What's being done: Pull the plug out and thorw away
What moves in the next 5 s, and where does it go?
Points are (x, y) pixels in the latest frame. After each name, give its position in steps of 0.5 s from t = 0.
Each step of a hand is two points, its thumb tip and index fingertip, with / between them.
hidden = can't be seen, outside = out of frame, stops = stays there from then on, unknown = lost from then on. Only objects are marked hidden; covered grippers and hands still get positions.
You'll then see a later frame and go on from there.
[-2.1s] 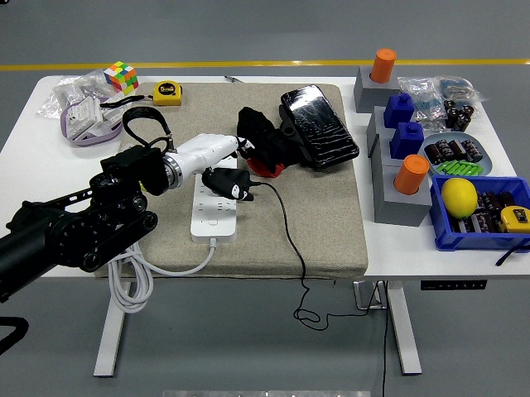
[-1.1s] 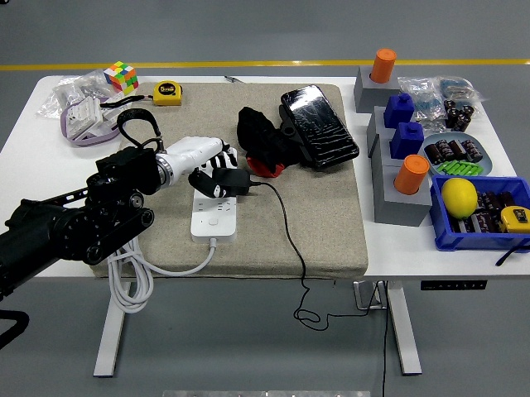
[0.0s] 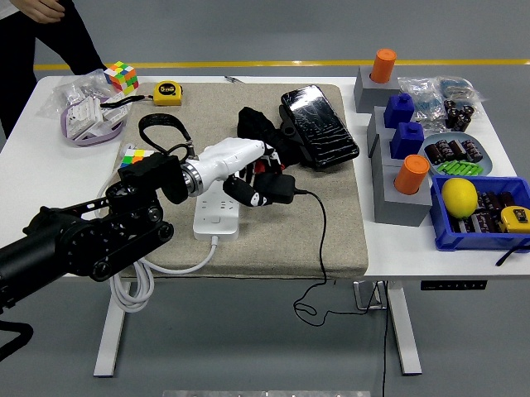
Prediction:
black power adapter plug: (274, 187) (289, 210) (302, 231) stops
left robot hand: (269, 203)/(279, 164) (283, 224)/(293, 189) (279, 231)/(301, 183) (289, 206)/(287, 138) (242, 220)/(248, 167) (213, 234)/(226, 198) (200, 244)/(214, 216) (202, 245)/(215, 217) (206, 245)/(221, 217) stops

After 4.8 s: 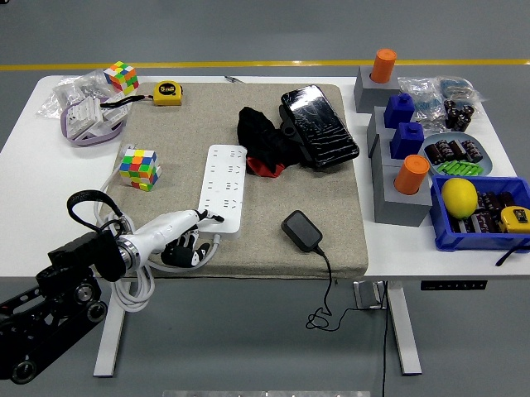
left robot hand: (208, 245)/(223, 220) (207, 241)/(221, 218) (204, 239)/(218, 213) (204, 235)/(218, 208) (204, 203)/(216, 174) (198, 181)/(201, 143) (208, 178)/(194, 129) (212, 165)/(190, 117) (213, 165)/(190, 114) (212, 167)/(191, 116) (214, 169)/(193, 118)

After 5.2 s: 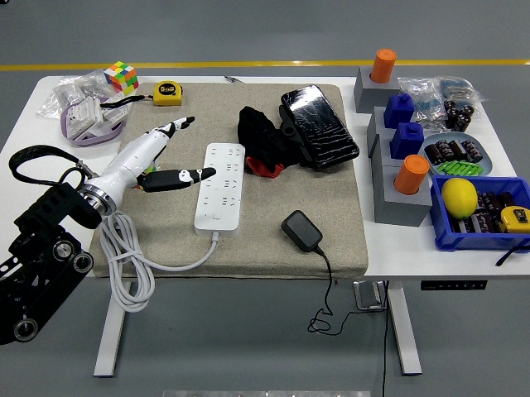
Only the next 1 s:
left robot hand: (215, 170)/(194, 118) (207, 165)/(184, 114) (208, 161)/(184, 108)

